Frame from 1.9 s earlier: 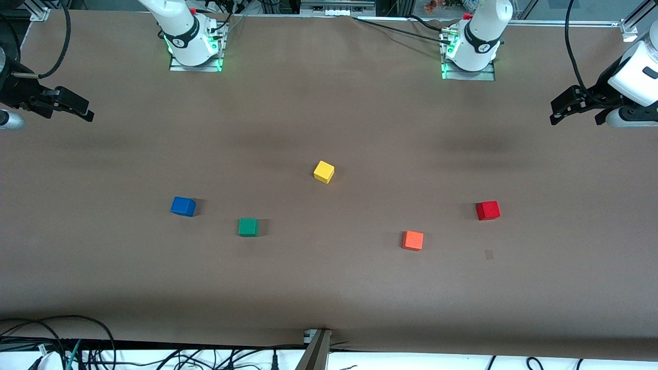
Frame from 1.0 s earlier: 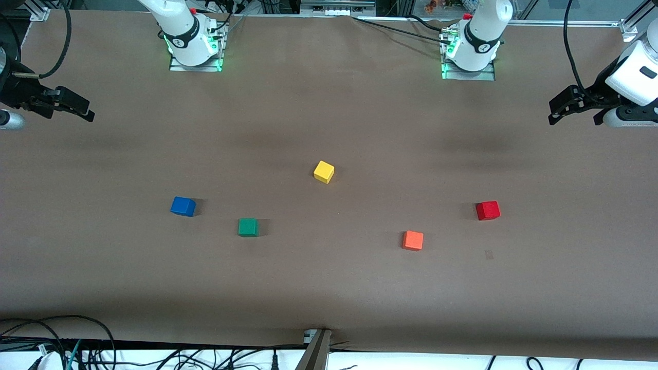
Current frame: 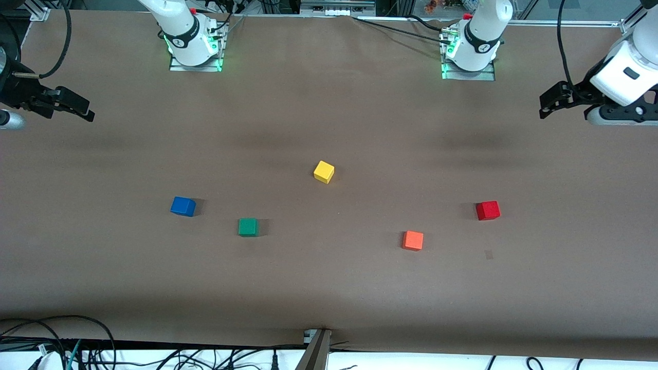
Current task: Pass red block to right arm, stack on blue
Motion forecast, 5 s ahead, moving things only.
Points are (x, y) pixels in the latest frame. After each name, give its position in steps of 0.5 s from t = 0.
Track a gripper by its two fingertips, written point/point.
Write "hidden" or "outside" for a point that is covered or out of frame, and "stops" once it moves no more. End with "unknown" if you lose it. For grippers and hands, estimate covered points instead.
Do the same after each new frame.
robot's left gripper: (541, 115)/(583, 115) (536, 117)/(578, 118) (539, 124)/(581, 125) (538, 126)/(580, 127) (539, 130)/(581, 131) (533, 136)/(573, 137) (516, 166)/(551, 167) (497, 190)/(527, 191) (486, 201)/(514, 200) (478, 209)/(504, 207) (483, 209)/(498, 209)

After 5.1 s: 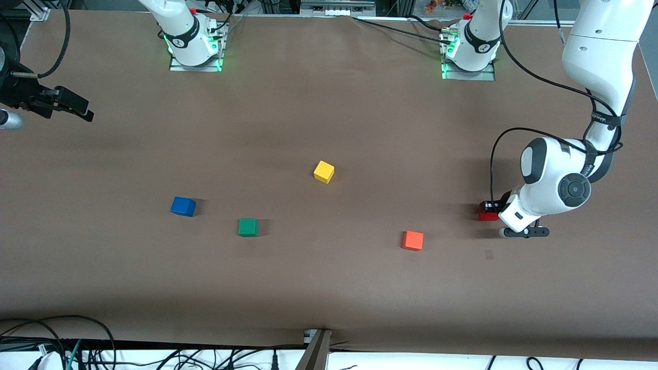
red block: (488, 211) (485, 213) (476, 214) (439, 207) (375, 177) (325, 144) (289, 131) (270, 131) stops
robot's left gripper: (483, 209)/(498, 209) (484, 207)/(500, 214) (476, 205)/(487, 218) (442, 197)/(445, 216) (380, 170)/(379, 191) (332, 136)/(327, 158) (294, 120)/(289, 142) (274, 121)/(271, 143) (273, 125)/(271, 147) stops
robot's right gripper: (52, 115)/(90, 118) (52, 115)/(90, 118) (73, 113)/(109, 114) (147, 121)/(169, 120) (202, 156)/(209, 161) (224, 168)/(223, 175) (255, 164)/(254, 171) (259, 145)/(260, 149) (260, 136)/(263, 138) (261, 133)/(264, 133) (266, 135)/(267, 134)

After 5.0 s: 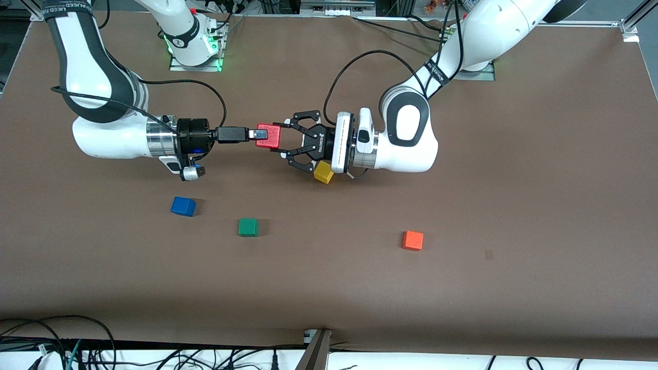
red block: (268, 136) (268, 136) (266, 137) (242, 144) (212, 153) (187, 168) (173, 196) stops
robot's left gripper: (273, 126)/(271, 148) (274, 125)/(271, 151) (293, 133)/(290, 172) (365, 162)/(361, 199) (448, 169)/(439, 202) (505, 159)/(496, 193) (545, 130)/(547, 170) (564, 93)/(587, 132) (548, 92)/(583, 123) (557, 115)/(599, 142) (543, 122)/(588, 135)
robot's right gripper: (266, 135)/(267, 134) (266, 135)/(267, 134) (264, 137)/(265, 134) (255, 140)/(258, 137) (220, 146)/(231, 142) (164, 172)/(181, 168) (157, 201)/(174, 197) (162, 202)/(179, 198) (157, 201)/(184, 196) (123, 184)/(156, 180) (52, 134)/(91, 137)

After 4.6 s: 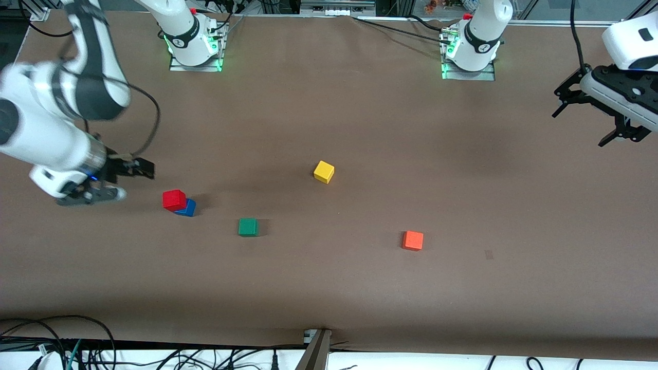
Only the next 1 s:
robot's left gripper: (556, 116)/(599, 142) (542, 122)/(586, 134) (536, 118)/(579, 126)
robot's right gripper: (116, 179)/(150, 175) (48, 132)/(86, 136) (46, 139)/(86, 146)

